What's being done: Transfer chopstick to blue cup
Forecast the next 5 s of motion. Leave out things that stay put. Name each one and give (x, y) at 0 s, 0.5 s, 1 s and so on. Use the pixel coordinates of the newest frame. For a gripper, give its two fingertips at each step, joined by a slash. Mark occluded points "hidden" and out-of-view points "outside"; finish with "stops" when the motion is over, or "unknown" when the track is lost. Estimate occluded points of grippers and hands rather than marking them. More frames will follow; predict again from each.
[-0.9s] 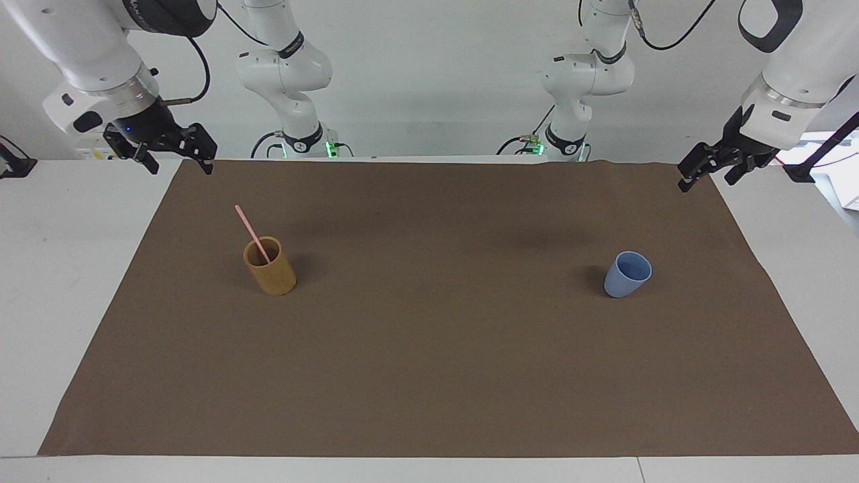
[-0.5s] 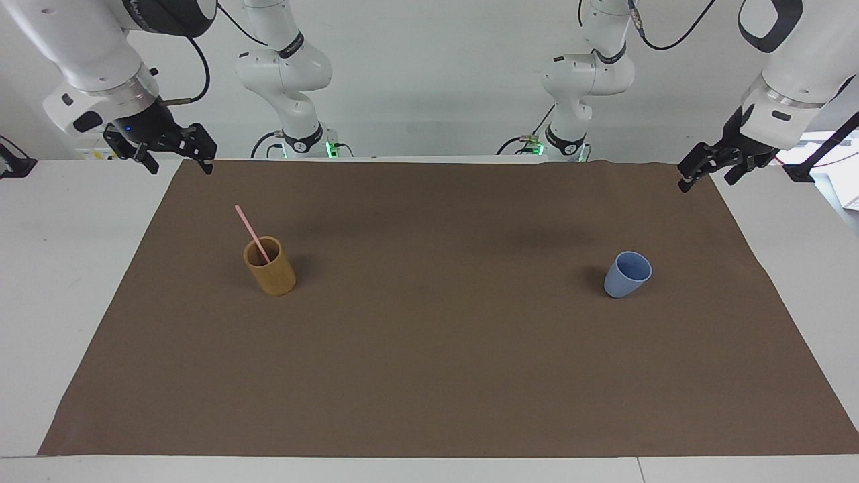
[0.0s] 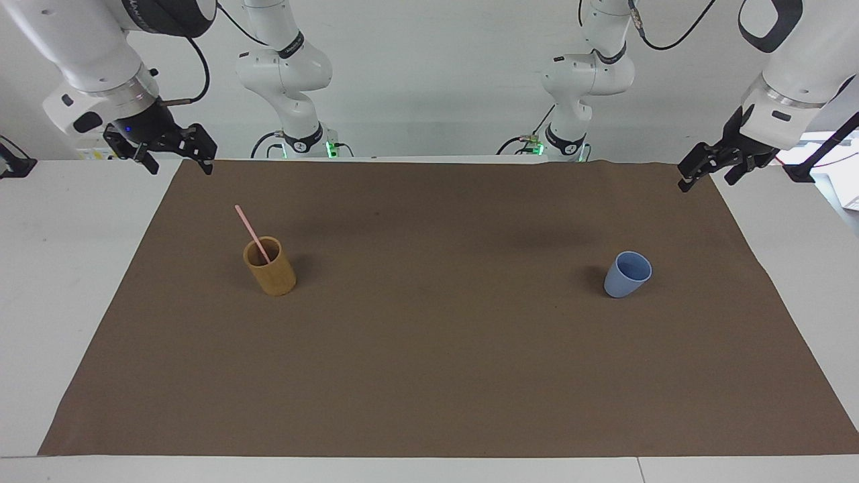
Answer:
pink chopstick: (259, 246) (259, 246) (259, 246) (259, 246) (259, 246) (259, 246) (259, 246) (260, 247) (258, 243) (248, 203) (307, 167)
blue cup: (627, 274) (627, 274) (627, 274) (627, 274) (627, 274) (624, 275) (624, 275) (517, 249) (481, 247) stops
robot's left gripper: (687, 187)/(730, 180) (687, 187)/(730, 180) (690, 207)/(733, 199) (629, 260)/(664, 252) (619, 276)/(652, 267) (612, 277)/(634, 270) (610, 275)/(618, 273) (503, 249)/(505, 249) (464, 253)/(472, 251) (470, 233)/(505, 219) (660, 204)/(698, 190)
robot's right gripper: (157, 171)/(208, 171) (158, 171)/(209, 172) (158, 171)/(209, 172) (160, 172)/(210, 172) (186, 184)/(232, 173) (222, 227)/(261, 210) (236, 231)/(264, 218) (243, 229)/(257, 222) (246, 224)/(249, 222) (221, 174)/(224, 172) (298, 133)/(302, 132)

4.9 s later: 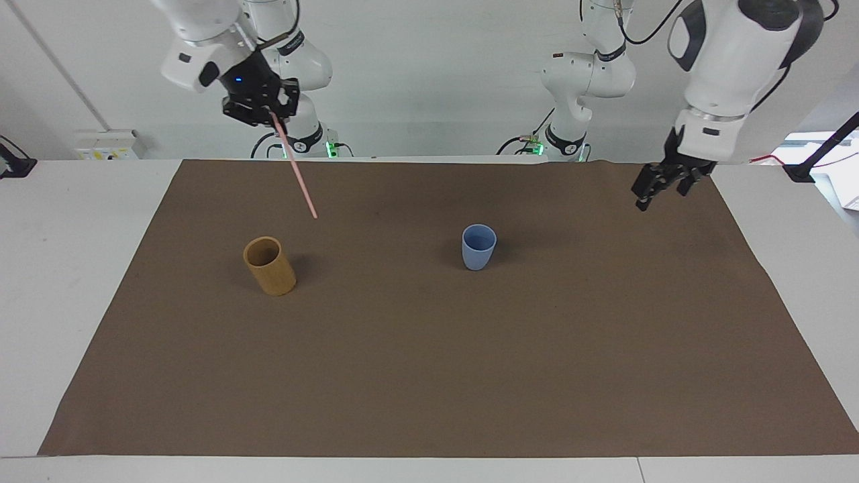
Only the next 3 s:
pink chopstick: (294, 165) (406, 185) (476, 198) (479, 208) (485, 225) stops
robot's left gripper: (643, 207)/(681, 193) (676, 199)/(716, 188) stops
robot's right gripper: (277, 132)/(281, 131) (453, 153)/(456, 153) (478, 169)/(481, 169) (463, 177)/(480, 177) (368, 216)/(411, 219) (203, 188)/(254, 191) (146, 167)/(201, 167)

